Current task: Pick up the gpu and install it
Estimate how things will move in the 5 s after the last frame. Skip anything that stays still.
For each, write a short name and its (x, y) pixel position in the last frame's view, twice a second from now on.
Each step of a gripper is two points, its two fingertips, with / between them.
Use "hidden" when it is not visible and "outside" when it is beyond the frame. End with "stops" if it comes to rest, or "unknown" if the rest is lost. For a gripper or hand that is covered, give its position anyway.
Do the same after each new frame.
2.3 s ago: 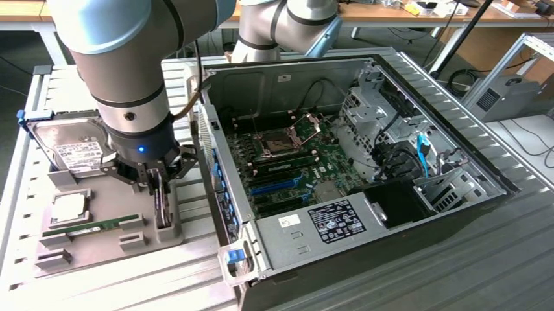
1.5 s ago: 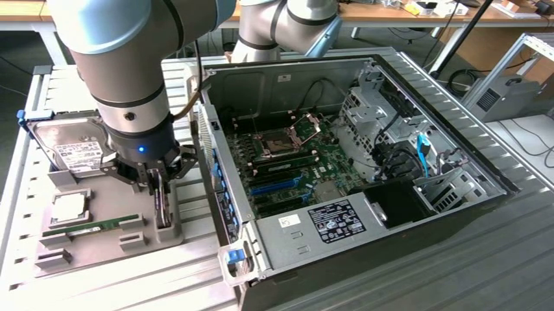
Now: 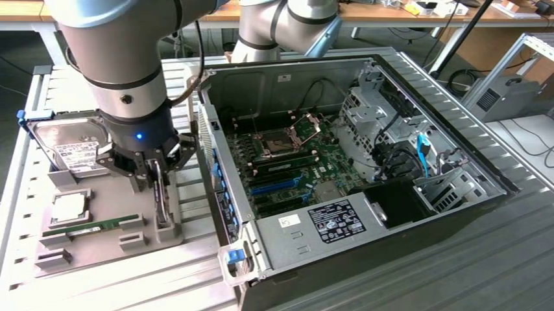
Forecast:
graphics card: (159, 187) (159, 186) (159, 185) (159, 184) (158, 182) (156, 177) (154, 169) (151, 160) (150, 155) (149, 152) (149, 148)
gripper: (166, 179)/(155, 181) (166, 175)/(154, 177) (166, 175)/(154, 177) (165, 175)/(154, 177) (165, 174)/(154, 176) (164, 168)/(152, 170) (161, 159)/(149, 161) (159, 150)/(147, 152) (157, 144)/(144, 145) (156, 138)/(143, 140) (155, 136)/(142, 137)

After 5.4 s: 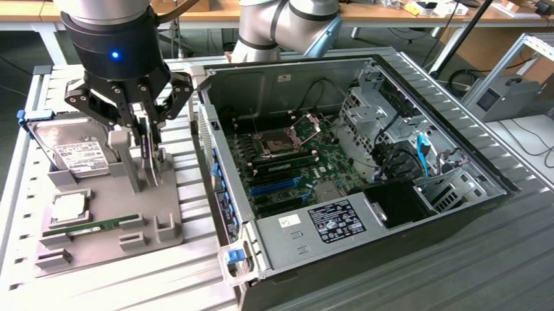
graphics card: (148, 145) (148, 144) (147, 143) (146, 136) (144, 129) (143, 124) (143, 121) (143, 121) (142, 118) (141, 115) (140, 114)
gripper: (155, 136)/(142, 137) (155, 136)/(142, 137) (155, 134)/(142, 136) (154, 130)/(140, 132) (151, 121)/(137, 122) (149, 112)/(135, 114) (149, 112)/(135, 114) (149, 112)/(135, 114) (149, 112)/(134, 113) (147, 106)/(133, 108) (147, 103)/(132, 105)

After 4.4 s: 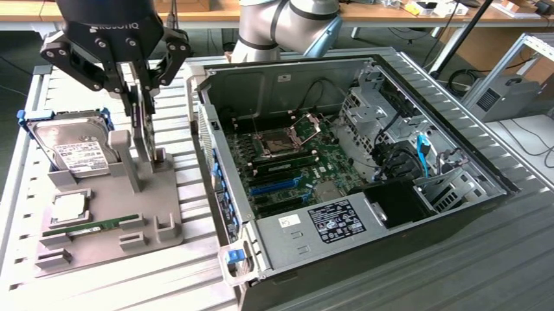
graphics card: (141, 116) (141, 114) (144, 113) (152, 111) (160, 110) (170, 108) (182, 107) (193, 105) (205, 104) (216, 102) (226, 101)
gripper: (148, 107)/(133, 109) (147, 103)/(132, 105) (148, 103)/(133, 105) (152, 102)/(137, 104) (165, 101)/(150, 102) (176, 99)/(162, 101) (187, 98)/(173, 100) (199, 97)/(186, 98) (208, 95)/(195, 97) (218, 94)/(205, 96) (226, 93)/(213, 95)

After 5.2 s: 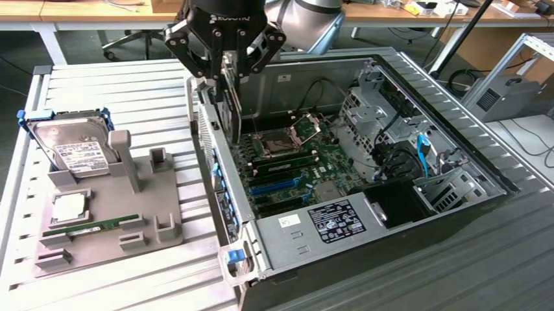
graphics card: (230, 100) (243, 99) (254, 98) (264, 97) (271, 96) (278, 95) (286, 94) (293, 94) (299, 93) (306, 92) (315, 91)
gripper: (230, 93)/(218, 94) (246, 91)/(234, 92) (255, 90)/(243, 91) (264, 89)/(252, 90) (271, 88)/(259, 89) (278, 87)/(266, 88) (287, 86)/(276, 87) (294, 85)/(282, 86) (302, 84)/(291, 85) (308, 83)/(297, 84) (316, 82)/(305, 83)

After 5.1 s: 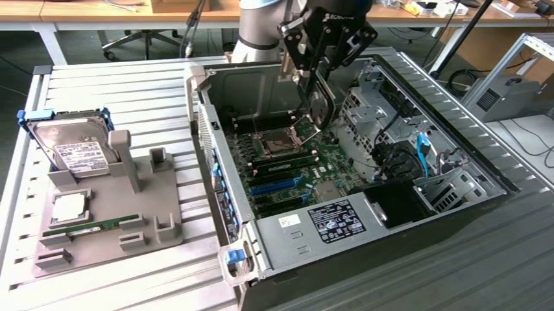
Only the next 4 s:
graphics card: (317, 91) (323, 90) (330, 89) (338, 89) (346, 88) (354, 87) (362, 86) (369, 85) (375, 84)
gripper: (317, 82)/(307, 83) (324, 81)/(314, 82) (331, 80)/(320, 82) (338, 80)/(328, 81) (349, 78)/(339, 79) (361, 77)/(351, 78) (373, 75)/(364, 76) (380, 74)/(371, 75) (381, 74)/(372, 75)

